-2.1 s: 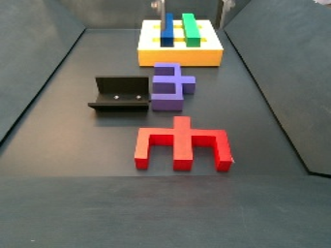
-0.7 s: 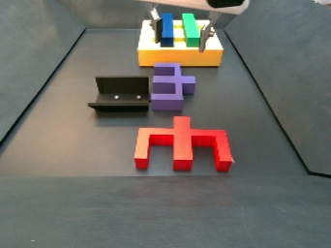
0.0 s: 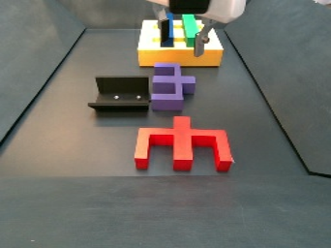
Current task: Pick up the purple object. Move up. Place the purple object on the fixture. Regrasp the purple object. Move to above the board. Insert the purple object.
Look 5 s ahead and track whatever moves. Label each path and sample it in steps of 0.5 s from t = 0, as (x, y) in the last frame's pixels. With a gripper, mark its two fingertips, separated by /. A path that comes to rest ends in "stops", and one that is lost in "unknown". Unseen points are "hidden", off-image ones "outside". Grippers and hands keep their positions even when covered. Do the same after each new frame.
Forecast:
gripper: (164, 40)/(196, 53) (170, 38)/(192, 54) (177, 41)/(188, 59) (182, 52)/(184, 71) (195, 64)/(196, 83) (191, 73)/(192, 93) (187, 74)/(190, 94) (185, 75)/(188, 95) (186, 79)/(187, 88) stops

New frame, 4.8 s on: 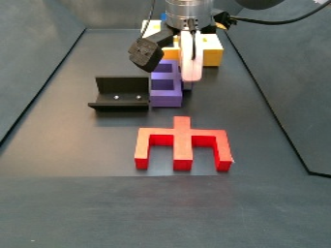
purple three-pronged block: (170, 83) (172, 84) (172, 66) (169, 61) (158, 52) (146, 49) (135, 50) (124, 51) (114, 50) (109, 49) (103, 48)
gripper: (185, 78)/(186, 87) (186, 78)/(187, 87) (187, 62)/(189, 70) (183, 54)/(186, 63) (170, 43)/(176, 53) (158, 37)/(165, 47) (145, 36)/(155, 46) (130, 36)/(143, 44) (118, 36)/(133, 42) (106, 35)/(122, 41) (105, 34)/(121, 39)

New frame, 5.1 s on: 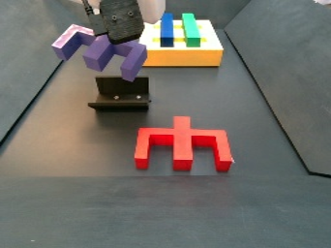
purple three-pronged block: (102, 48) (103, 41) (110, 41) (123, 55) (127, 61) (125, 61) (123, 66) (122, 77) (118, 83) stops
gripper: (105, 33)/(121, 38) (103, 23)/(120, 29) (105, 24)/(123, 29) (112, 39)/(130, 39) (113, 45)/(131, 43) (110, 44)/(127, 42) (114, 46)/(131, 46) (110, 60)/(127, 59) (107, 64)/(124, 64) (95, 60)/(133, 59) (89, 46)/(129, 45)

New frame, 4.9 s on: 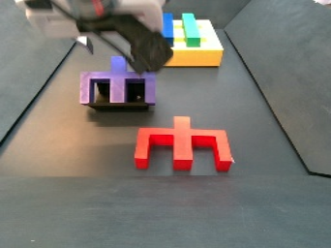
gripper: (91, 48)/(130, 47) (86, 46)/(126, 46) (86, 49)/(126, 47) (88, 47)/(128, 47) (93, 50)/(132, 52) (97, 59)/(136, 62) (99, 61)/(137, 64) (99, 69)/(137, 71) (110, 69)/(126, 70) stops

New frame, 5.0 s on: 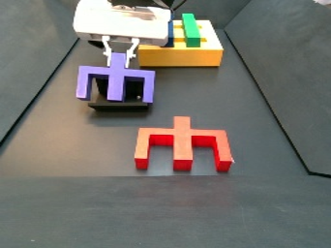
purple three-pronged block: (116, 80) (109, 70) hidden hidden hidden hidden hidden hidden hidden (177, 2) (177, 5)
gripper: (109, 67)/(126, 68) (102, 52)/(119, 54) outside outside outside outside outside outside outside outside outside

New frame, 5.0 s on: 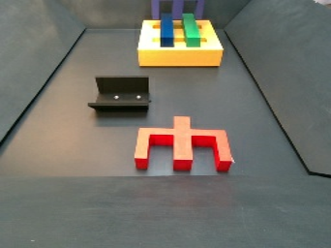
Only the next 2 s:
purple three-pronged block: (177, 5) (178, 3) (178, 9) (178, 13) (178, 13)
gripper: outside outside outside (172, 1)/(183, 1) (171, 4)/(183, 4)

